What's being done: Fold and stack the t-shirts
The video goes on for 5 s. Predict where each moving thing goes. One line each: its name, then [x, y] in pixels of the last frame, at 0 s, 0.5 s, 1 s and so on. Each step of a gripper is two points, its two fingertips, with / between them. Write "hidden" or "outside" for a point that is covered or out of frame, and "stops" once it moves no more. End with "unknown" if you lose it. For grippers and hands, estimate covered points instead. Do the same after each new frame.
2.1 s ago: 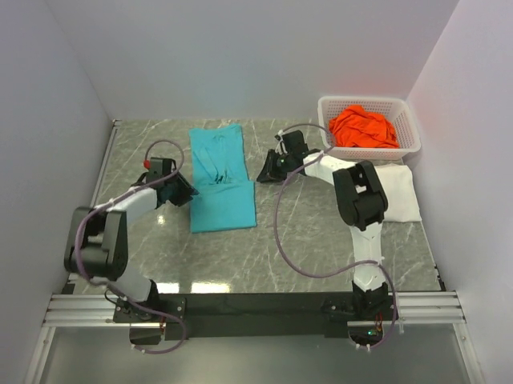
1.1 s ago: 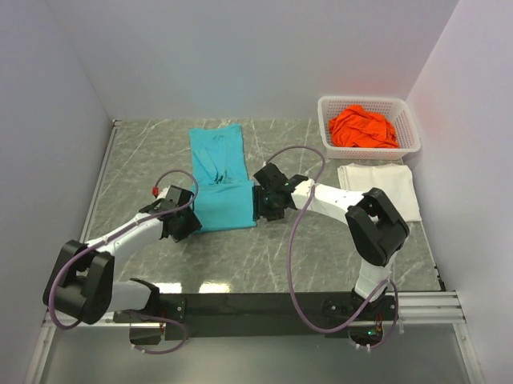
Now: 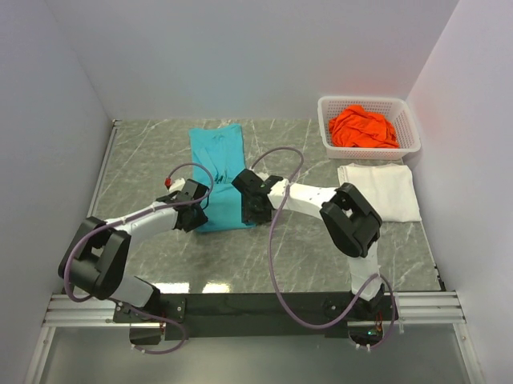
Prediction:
teal t-shirt: [221, 179] [221, 179] [224, 182] [235, 211] [235, 227] [232, 226] [229, 221] [227, 217] stops
robot's left gripper: [196, 227]/[202, 223] [199, 226]/[201, 225] [202, 230]/[203, 230] [222, 254]/[223, 254] [224, 282]/[224, 282] [207, 244]/[207, 243] [195, 217]/[196, 216] [193, 209]/[194, 208] [196, 202]/[196, 202] [184, 199]/[198, 187] [197, 201]/[203, 197]
robot's right gripper: [247, 223]/[259, 223] [249, 227]/[255, 227] [259, 225]/[259, 225] [285, 245]/[285, 245] [291, 251]/[291, 251] [274, 221]/[274, 221] [265, 205]/[265, 205] [259, 198]/[259, 198] [256, 187]/[256, 187] [257, 186]/[264, 185] [246, 190]/[251, 189]

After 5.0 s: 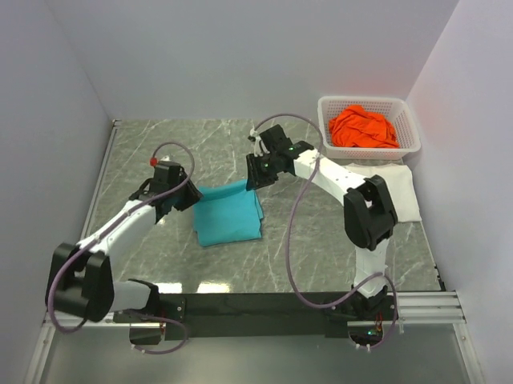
robot's left gripper: [196, 200]/[202, 196] [200, 191]/[207, 186] [190, 189]/[208, 175] [186, 219]/[206, 205] [201, 219]/[215, 210] [209, 221]/[212, 219] [200, 225]/[211, 217] [206, 230]/[213, 225] [206, 233]/[211, 229] [193, 235]/[211, 221] [209, 235]/[218, 228]
robot's right gripper: [247, 189]/[252, 188] [237, 183]/[242, 183] [246, 182]/[252, 182] [254, 199]/[265, 200] [246, 210]/[254, 210] [246, 213]/[250, 213] [251, 214]/[259, 215] [249, 220]/[256, 220] [250, 224]/[250, 224] [251, 222]/[258, 222] [240, 228]/[245, 228]

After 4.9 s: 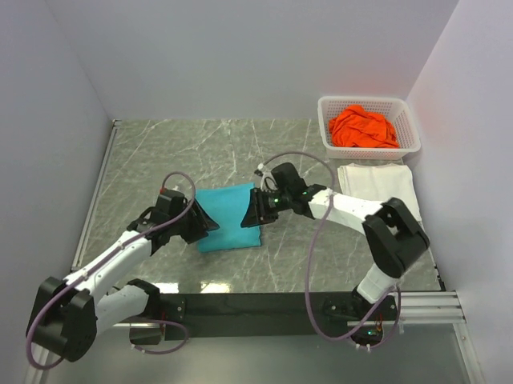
robot's left gripper: [208, 234]/[218, 227] [206, 247]/[210, 242] [203, 231]/[208, 225] [195, 228]/[201, 221] [192, 199]/[199, 194] [188, 200]/[203, 190] [229, 217]/[254, 222] [252, 233]/[267, 243] [254, 240]/[258, 243] [253, 239]/[253, 239] [256, 237]/[256, 237]
robot's right gripper: [241, 226]/[246, 226] [249, 236]/[252, 237] [246, 215]/[249, 216] [253, 207]/[255, 208] [242, 177]/[245, 178] [252, 186]/[256, 188] [288, 199]/[305, 203] [310, 212]/[331, 218] [304, 218]/[324, 225] [283, 219]/[298, 228] [242, 215]/[255, 224]

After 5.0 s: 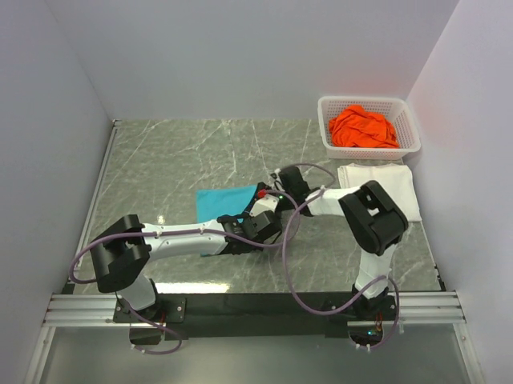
teal t-shirt: [230, 221] [232, 224] [261, 218] [311, 199] [334, 192] [350, 189] [357, 190] [365, 189] [369, 189] stops
robot's left gripper: [256, 237]/[256, 237] [257, 237]/[262, 239] [231, 201]/[258, 202] [150, 197]/[174, 187] [142, 196]/[166, 184] [141, 196]/[165, 184] [142, 195]/[166, 184] stops
robot's right gripper: [242, 215]/[255, 224] [241, 225]/[244, 227] [277, 219]/[278, 219] [328, 194]/[330, 193] [351, 187]/[353, 187] [366, 184]/[367, 184] [373, 185]/[375, 185] [384, 190]/[386, 190] [391, 190]/[406, 194] [404, 188]/[416, 196] [380, 209]/[390, 218]

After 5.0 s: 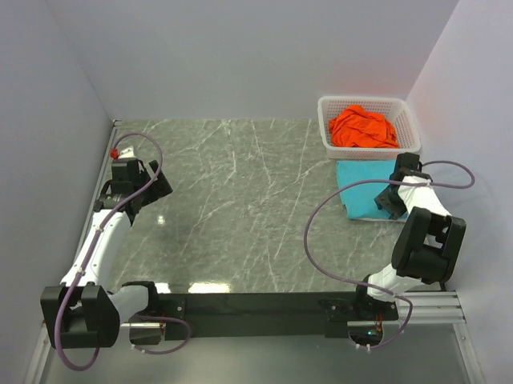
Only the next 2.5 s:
robot's left gripper: [146, 197]/[169, 186] [148, 196]/[171, 183] [99, 200]/[124, 182] [80, 229]/[105, 209] [86, 231]/[109, 211] [99, 223]/[120, 205]
robot's right gripper: [381, 209]/[390, 218] [387, 194]/[396, 205] [399, 171]/[412, 182] [390, 201]/[409, 212] [380, 197]/[403, 208] [378, 197]/[401, 206]

